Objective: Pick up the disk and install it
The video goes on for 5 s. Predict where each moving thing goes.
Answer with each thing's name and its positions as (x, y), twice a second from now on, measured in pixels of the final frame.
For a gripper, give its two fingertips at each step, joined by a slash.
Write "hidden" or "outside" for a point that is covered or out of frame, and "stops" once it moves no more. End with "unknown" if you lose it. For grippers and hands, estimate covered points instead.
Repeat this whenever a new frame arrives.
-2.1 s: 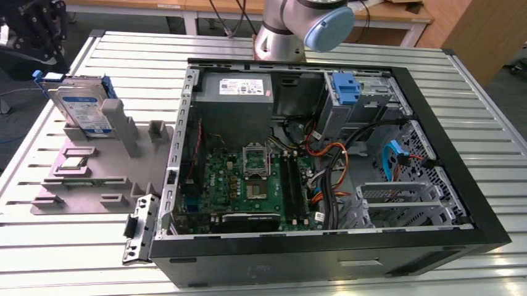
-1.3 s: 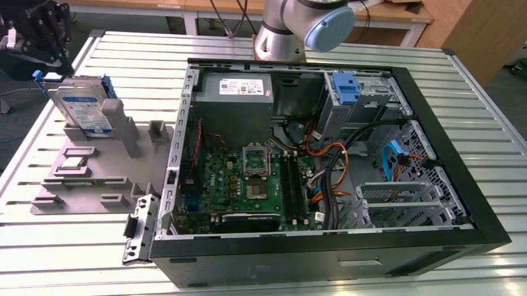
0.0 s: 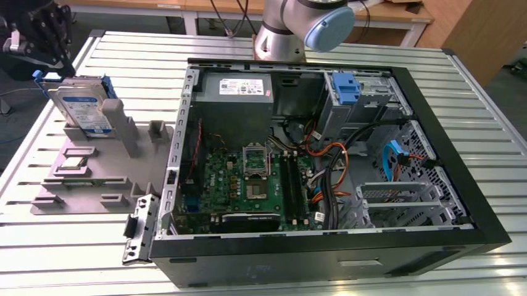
gripper: (69, 76)/(68, 76) (69, 76)/(69, 76) (69, 76)/(69, 76) (69, 76)/(69, 77) (69, 76)/(69, 77) (70, 76)/(68, 78) (72, 72)/(65, 82) (74, 68)/(63, 84) stops

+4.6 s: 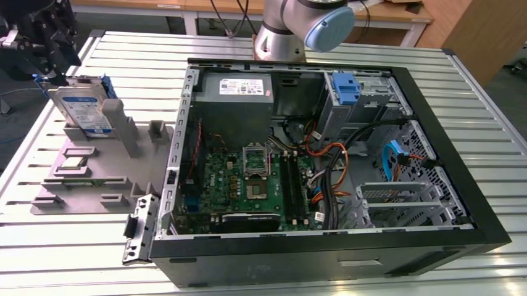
gripper: (75, 66)/(62, 85) (75, 66)/(62, 85) (76, 68)/(63, 87) (78, 72)/(65, 91) (80, 76)/(68, 95) (83, 80)/(70, 99) stops

